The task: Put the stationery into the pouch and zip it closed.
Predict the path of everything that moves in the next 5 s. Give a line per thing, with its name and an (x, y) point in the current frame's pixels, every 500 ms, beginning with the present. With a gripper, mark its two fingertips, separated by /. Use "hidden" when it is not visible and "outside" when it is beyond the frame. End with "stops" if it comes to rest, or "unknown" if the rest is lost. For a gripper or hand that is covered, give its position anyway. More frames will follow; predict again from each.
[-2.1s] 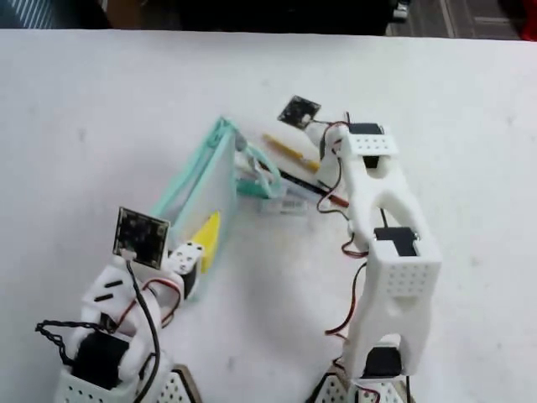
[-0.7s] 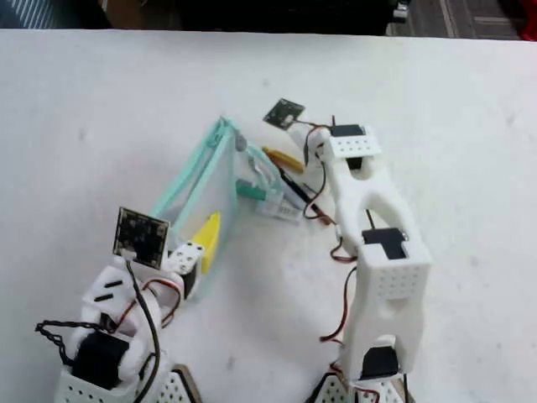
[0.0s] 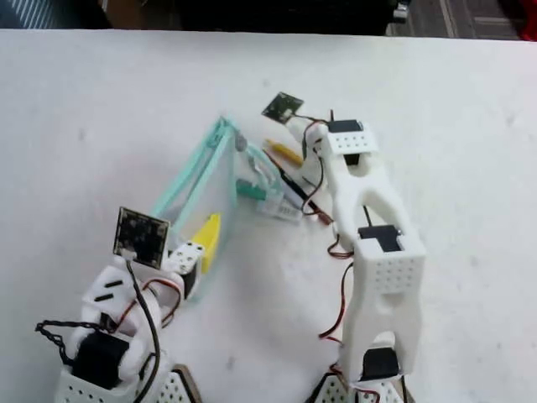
yellow pen: (300, 161) (301, 161) (301, 160) (305, 141) (294, 113) (273, 87) (251, 60) (173, 82) (156, 101) (184, 140) (216, 175)
right gripper: (314, 175)/(320, 167) (314, 174)/(320, 166) (314, 173)/(320, 166) (317, 157)/(323, 150) (303, 136)/(312, 129) (275, 119)/(289, 111) (248, 102)/(266, 94) (174, 122)/(190, 114) (159, 137)/(174, 128) (182, 163)/(202, 149) (206, 178)/(237, 150)

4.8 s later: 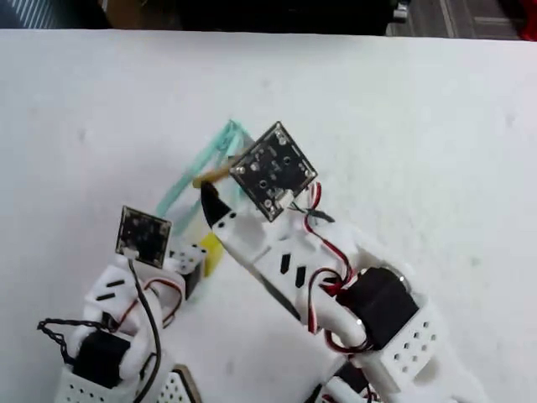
left gripper: (224, 215)/(229, 217) (224, 215)/(229, 217) (217, 212)/(222, 214) (210, 209)/(215, 210) stops
right gripper: (204, 181)/(232, 158) (209, 173)/(244, 139) (256, 173)/(287, 150) (303, 174)/(329, 161) (301, 176)/(327, 166) (297, 185)/(318, 174) (293, 189)/(311, 178) (289, 186)/(303, 177) (286, 183)/(295, 175) (289, 181)/(298, 175) (292, 180)/(300, 174)

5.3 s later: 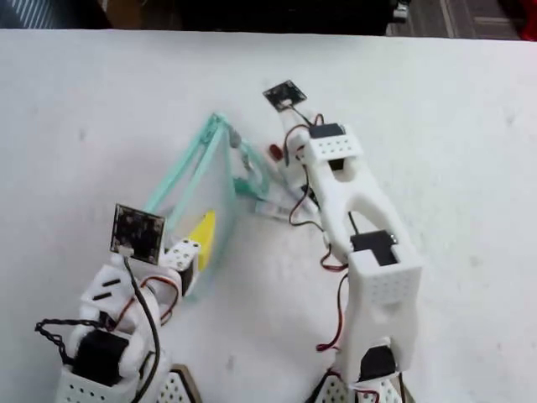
brown and black pen: (302, 183) (303, 182) (306, 181) (308, 181) (321, 182) (330, 176) (329, 169) (323, 163) (315, 155) (285, 144) (188, 125)
left gripper: (208, 208)/(213, 210) (208, 208)/(213, 210) (208, 208)/(213, 210) (215, 211)/(220, 213) (219, 213)/(224, 215) (219, 213)/(224, 215) (219, 213)/(224, 215) (221, 214)/(226, 216) (225, 216)/(230, 218) stops
right gripper: (294, 179)/(301, 173) (293, 175)/(301, 169) (298, 174)/(305, 169) (300, 174)/(307, 169) (313, 174)/(321, 170) (323, 166)/(333, 163) (323, 157)/(333, 156) (316, 154)/(327, 150) (306, 151)/(319, 144) (275, 144)/(289, 134) (178, 128)/(188, 115)

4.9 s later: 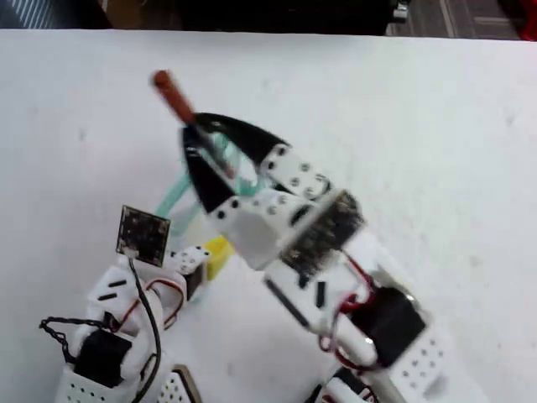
translucent teal zipper pouch: (200, 206) (201, 206) (201, 206) (201, 206) (193, 204) (186, 202) (180, 201) stops
brown and black pen: (195, 124) (160, 126) (170, 152) hidden hidden hidden hidden hidden hidden hidden hidden
left gripper: (227, 217)/(232, 219) (228, 219)/(233, 221) (228, 219)/(233, 221) (228, 219)/(233, 221) (213, 213)/(218, 214) (197, 207)/(202, 208) (185, 201)/(190, 202) stops
right gripper: (185, 128)/(196, 115) (149, 128)/(159, 116) (162, 159)/(173, 147) (177, 163)/(212, 125) (210, 166)/(240, 139) (242, 170)/(267, 153) (268, 173)/(288, 164) (266, 172)/(284, 163) stops

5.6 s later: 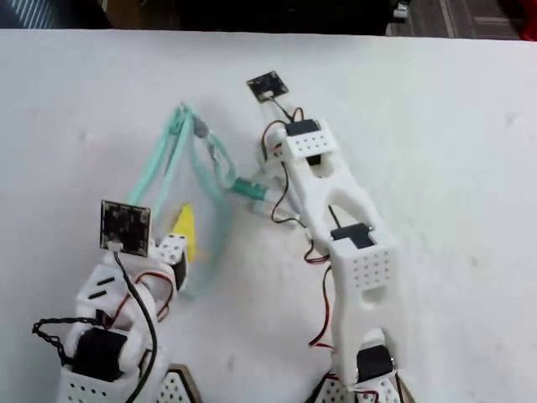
translucent teal zipper pouch: (180, 201) (180, 201) (180, 201) (180, 201) (190, 201) (190, 201) (190, 201) (190, 201) (190, 201) (192, 202) (197, 204)
pastel pink and lavender pen: (282, 181) (286, 181) (291, 180) (295, 180) (295, 180) (300, 176) (304, 173) (311, 163) (327, 150) (322, 149) (275, 161)
left gripper: (185, 201)/(190, 202) (185, 201)/(190, 202) (185, 201)/(190, 202) (185, 201)/(190, 202) (211, 207)/(216, 209) (211, 207)/(216, 209) (211, 207)/(216, 209) (211, 207)/(216, 209) (212, 208)/(217, 209) (215, 210)/(220, 211) (223, 213)/(228, 215)
right gripper: (271, 171)/(282, 165) (275, 171)/(286, 164) (279, 170)/(290, 164) (284, 170)/(294, 164) (284, 170)/(294, 164) (288, 164)/(299, 159) (293, 158)/(304, 154) (299, 148)/(311, 144) (314, 139)/(330, 132) (305, 143)/(324, 132) (253, 153)/(271, 137)

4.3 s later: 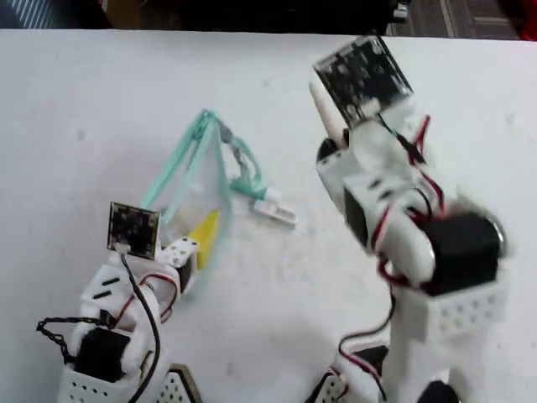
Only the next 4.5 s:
translucent teal zipper pouch: (190, 201) (195, 204) (199, 205) (204, 206) stops
pastel pink and lavender pen: (341, 144) (293, 156) (239, 157) (179, 136) (137, 120) (181, 148) (196, 170) hidden hidden hidden
left gripper: (212, 208)/(217, 210) (220, 212)/(225, 214) (225, 215)/(230, 217) (230, 220)/(235, 222) (233, 222)/(238, 225) (233, 222)/(238, 225) (230, 219)/(235, 222) stops
right gripper: (326, 139)/(346, 130) (274, 149)/(292, 135) (217, 149)/(234, 132) (158, 133)/(173, 115) (117, 120)/(131, 102) (165, 148)/(179, 131) (184, 174)/(197, 158) (182, 175)/(206, 139) (244, 138)/(274, 108) (281, 115)/(315, 89)

